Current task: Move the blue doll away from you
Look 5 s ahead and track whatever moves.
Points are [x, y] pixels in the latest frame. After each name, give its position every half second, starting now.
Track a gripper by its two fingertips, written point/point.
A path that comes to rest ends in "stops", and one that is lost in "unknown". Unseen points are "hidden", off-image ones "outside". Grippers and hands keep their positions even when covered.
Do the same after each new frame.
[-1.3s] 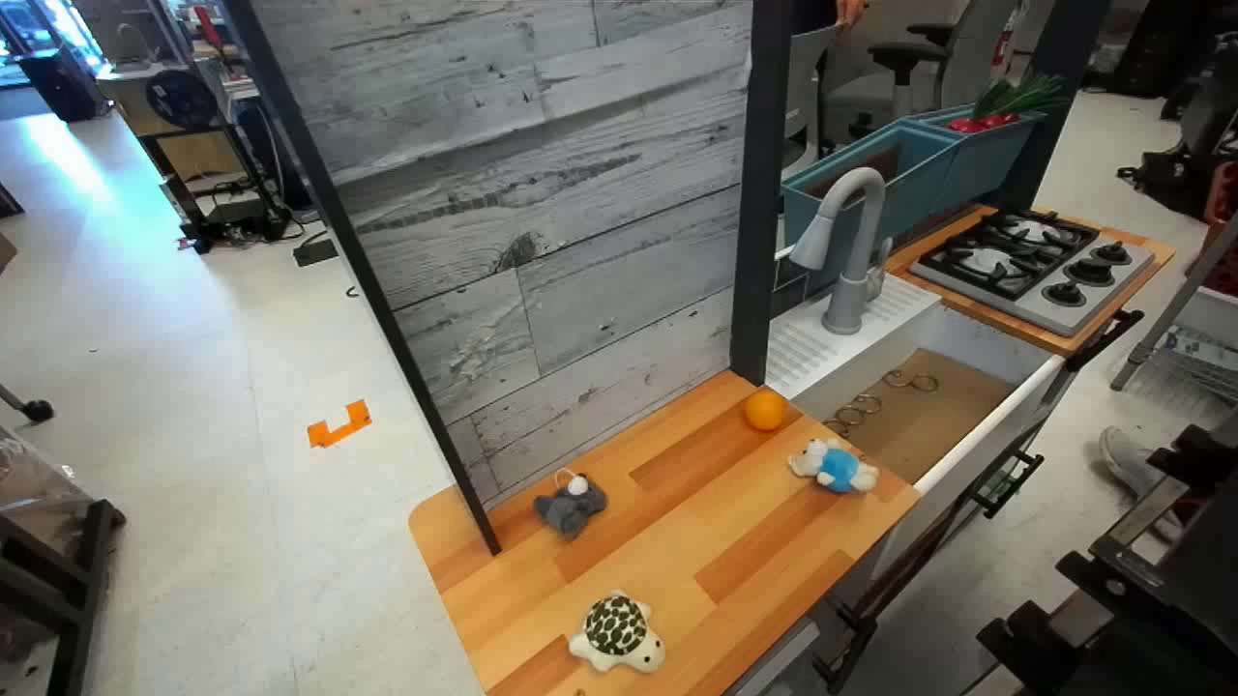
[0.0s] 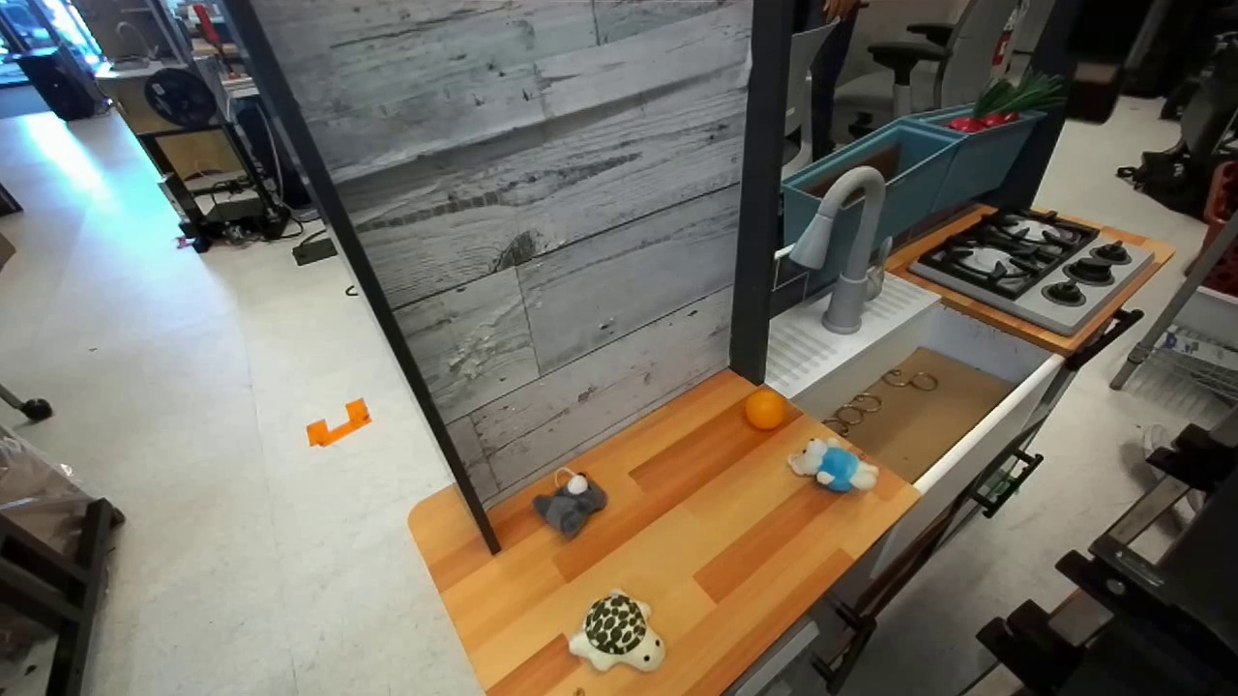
white bear doll in blue shirt: [834, 466] [834, 466] [834, 466] [834, 466] [835, 468] [837, 477] [829, 483] [804, 474] [772, 471] [740, 468] [723, 468]
gripper: [1150, 44]/[1083, 119] [908, 228]/[861, 294] [818, 329]/[783, 393] [803, 403]/[774, 470] [825, 439]/[797, 506] [830, 456]/[810, 506] [820, 471]/[813, 488] [785, 453]/[779, 467] [740, 429]/[734, 443] [715, 444]/[710, 457] [714, 447]/[704, 476]

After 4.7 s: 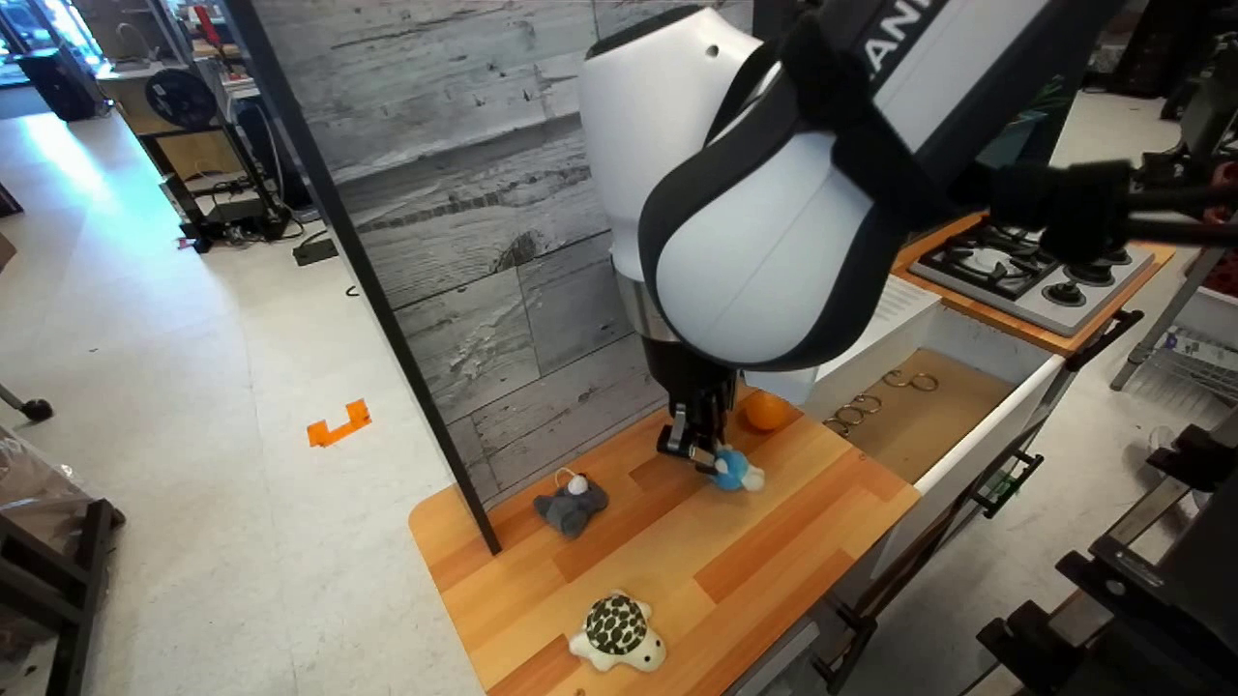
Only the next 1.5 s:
gripper: [713, 452]/[707, 466] [716, 435]/[699, 483] [726, 414]/[701, 485] [793, 411]/[755, 487]

